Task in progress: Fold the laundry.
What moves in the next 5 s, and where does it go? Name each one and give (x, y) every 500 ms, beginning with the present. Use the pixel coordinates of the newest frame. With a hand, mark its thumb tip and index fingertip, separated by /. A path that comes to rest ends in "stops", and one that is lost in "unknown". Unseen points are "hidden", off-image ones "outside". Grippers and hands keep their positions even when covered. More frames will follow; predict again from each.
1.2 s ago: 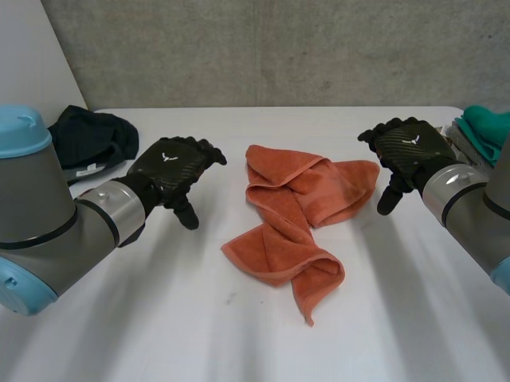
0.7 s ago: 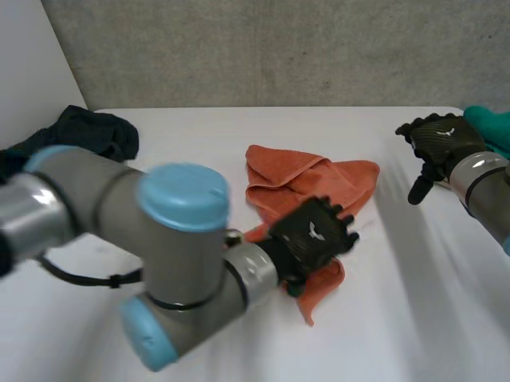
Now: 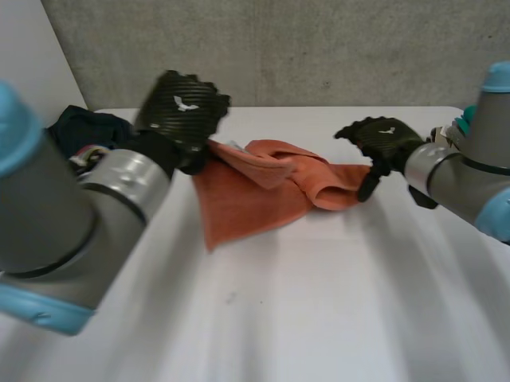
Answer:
orange towel: (271, 185) (239, 201) (241, 193) (242, 185) (254, 195) (261, 206) (261, 207) (269, 212) (279, 217) (272, 201) (255, 172)
left robot hand: (198, 165)/(210, 145) (152, 153)/(151, 134) (138, 159)/(136, 143) (125, 164)/(121, 151) (125, 206)/(134, 170) (128, 238)/(157, 191) (117, 255)/(154, 212) (120, 232)/(143, 197) (127, 198)/(131, 173) (131, 188)/(129, 167) (133, 195)/(135, 173)
right robot hand: (362, 199)/(335, 136) (299, 208)/(282, 161) (327, 195)/(309, 156) (356, 181)/(337, 151) (369, 212)/(342, 174) (395, 221)/(370, 166) (386, 233)/(372, 203) (400, 212)/(386, 190) (423, 181)/(406, 161) (417, 175)/(398, 153) (392, 185)/(372, 162)

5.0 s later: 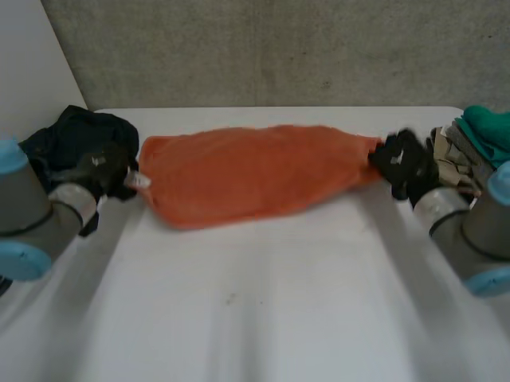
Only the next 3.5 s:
orange towel: (255, 171) (253, 190) (268, 196) (286, 203) (256, 110) (263, 155) (270, 176) (273, 178)
left robot hand: (133, 193)/(135, 172) (128, 239)/(152, 199) (124, 222)/(140, 193) (124, 191)/(126, 171) (105, 109)/(103, 91) (102, 139)/(103, 124) (105, 147)/(107, 133) (107, 146)/(109, 131)
right robot hand: (392, 185)/(372, 161) (395, 205)/(377, 181) (409, 193)/(390, 169) (425, 171)/(407, 150) (409, 120)/(386, 93) (397, 181)/(371, 133) (393, 229)/(377, 175) (390, 254)/(382, 201)

